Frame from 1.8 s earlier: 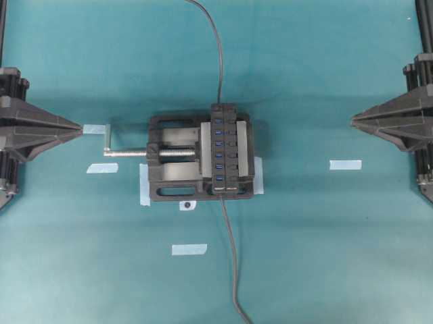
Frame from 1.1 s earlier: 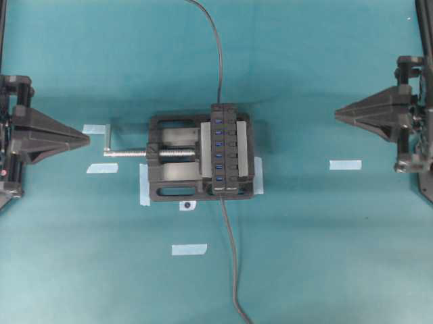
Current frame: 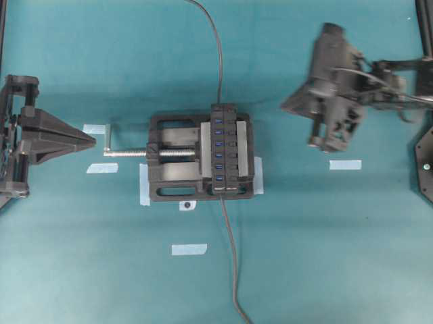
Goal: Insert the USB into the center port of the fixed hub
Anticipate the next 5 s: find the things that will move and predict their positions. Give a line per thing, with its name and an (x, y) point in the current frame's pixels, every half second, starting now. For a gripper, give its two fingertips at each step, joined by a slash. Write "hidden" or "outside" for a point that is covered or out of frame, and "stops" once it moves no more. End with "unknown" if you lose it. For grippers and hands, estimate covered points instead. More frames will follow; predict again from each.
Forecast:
robot's right gripper: (288, 103)/(288, 103) (252, 97)/(252, 97) (244, 102)/(244, 102) (235, 109)/(237, 96) (223, 119)/(227, 84) (217, 119)/(221, 85) (215, 113)/(218, 90) (217, 106)/(217, 100) (217, 105)/(218, 100) (217, 101)/(217, 96) (215, 108)/(216, 104)

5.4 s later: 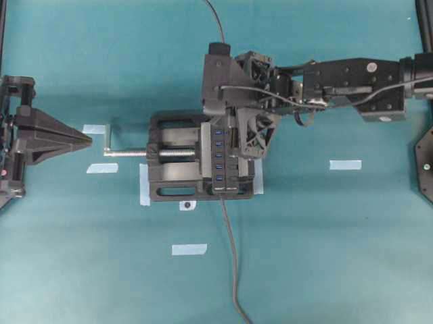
robot's right gripper: (214, 114)/(214, 109) (212, 120)/(213, 115) (212, 126)/(213, 121) (213, 133)/(213, 129) (216, 136)/(216, 131) (218, 137)/(218, 132) (217, 137)/(218, 133) (222, 138)/(222, 134) stops

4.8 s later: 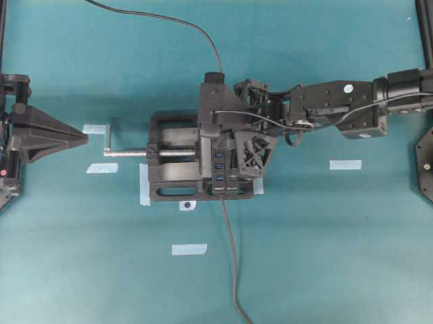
robot's right gripper: (224, 140)/(224, 135) (221, 149)/(223, 127) (222, 153)/(224, 123) (219, 150)/(221, 118) (223, 148)/(225, 116) (229, 149)/(231, 116) (239, 149)/(240, 115) (239, 149)/(241, 115) (239, 149)/(241, 115) (241, 150)/(242, 116) (243, 151)/(244, 117)

